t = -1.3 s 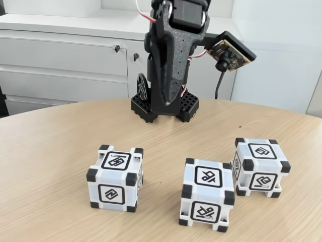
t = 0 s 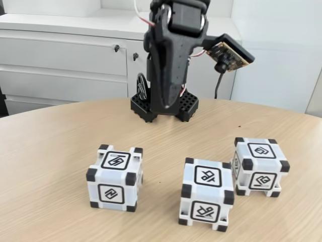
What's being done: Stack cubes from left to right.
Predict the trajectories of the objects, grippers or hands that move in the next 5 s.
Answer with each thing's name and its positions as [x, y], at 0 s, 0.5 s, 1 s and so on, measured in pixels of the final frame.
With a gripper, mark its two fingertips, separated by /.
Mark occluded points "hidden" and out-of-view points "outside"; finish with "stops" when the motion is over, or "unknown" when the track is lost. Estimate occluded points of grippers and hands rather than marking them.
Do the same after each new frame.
white cube with looped diamond symbol: [260, 167] [260, 167] [260, 167] [260, 167] [260, 167] [260, 167] [260, 167] [252, 167] [242, 165] [263, 133] [191, 122]
white cube with crossed loop symbol: [207, 194] [207, 194] [207, 194] [207, 194] [207, 194] [207, 194] [207, 194] [201, 194] [196, 193] stops
black robot gripper: [165, 106]/[167, 108] [187, 94]/[222, 90] [209, 82]/[277, 72] [217, 83]/[304, 70] [204, 125]/[286, 114] [206, 148]/[296, 140] [229, 148]/[316, 139] [219, 160]/[297, 157] [214, 162]/[268, 162] [230, 129]/[291, 128] [174, 119]/[210, 125]

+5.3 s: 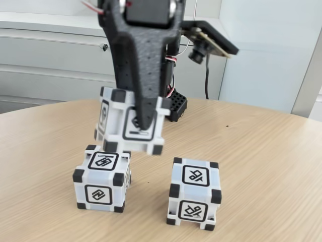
white cube with looped diamond symbol: [132, 120] [122, 121] [113, 121] [111, 120] [107, 122] [107, 129] [97, 136] [96, 142] [96, 145] stops
black robot gripper: [129, 117]/[144, 130] [122, 117]/[131, 131] [115, 118]/[118, 132] [114, 117]/[116, 133] [110, 119]/[111, 135] [110, 126]/[110, 144] [101, 133]/[99, 150] [106, 128]/[108, 145] [132, 117]/[164, 119] [163, 110]/[242, 94] [156, 124]/[250, 117]

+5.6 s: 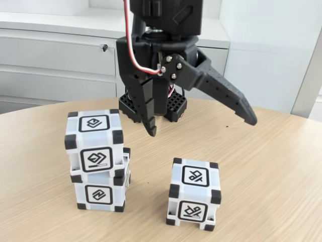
white cube with looped diamond symbol: [96, 145] [97, 146] [97, 146] [95, 146] [95, 146] [91, 146] [78, 148] [66, 148] [65, 147] stops
white cube with crossed loop symbol: [195, 193] [196, 194] [196, 194] [194, 194] [193, 194] [189, 195] [178, 196] [156, 195] [138, 194] [139, 193] [141, 172]
black robot gripper: [153, 136]/[254, 125] [164, 139]/[268, 127] [167, 143]/[273, 135] [159, 149]/[264, 150] [157, 161]/[266, 162] [151, 172]/[263, 170] [139, 180]/[243, 182] [125, 182]/[199, 196] [124, 177]/[175, 198] [128, 176]/[183, 199] [132, 175]/[189, 200]

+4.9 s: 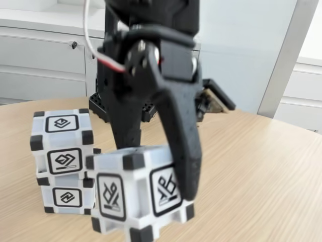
white cube with crossed loop symbol: [139, 193] [149, 88] [146, 19] [92, 11] [40, 21] [63, 38] [86, 54] [73, 60] [70, 86] [70, 84] [68, 77]
black robot gripper: [132, 175]/[189, 200] outside outside outside [68, 37]/[28, 12] [85, 49]/[66, 41] [103, 61]/[104, 71] [90, 66]/[88, 76] [88, 91]/[82, 102] [89, 89]/[82, 100] [86, 83]/[78, 93]

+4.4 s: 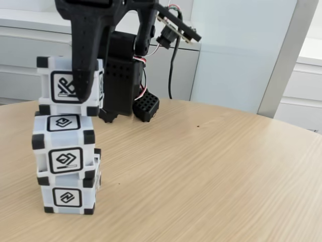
white cube with crossed loop symbol: [70, 86] [68, 78] [66, 71] [53, 76] [53, 77] [56, 82] [64, 102] stops
black robot gripper: [89, 91]/[83, 102] [87, 84]/[79, 95] [84, 77]/[75, 87] [75, 83]/[60, 92] [77, 85]/[63, 94] [79, 85]/[62, 92] [96, 78]/[71, 73] [144, 49]/[144, 33] [166, 55]/[175, 46] [168, 87]/[176, 81] [170, 118]/[177, 115]

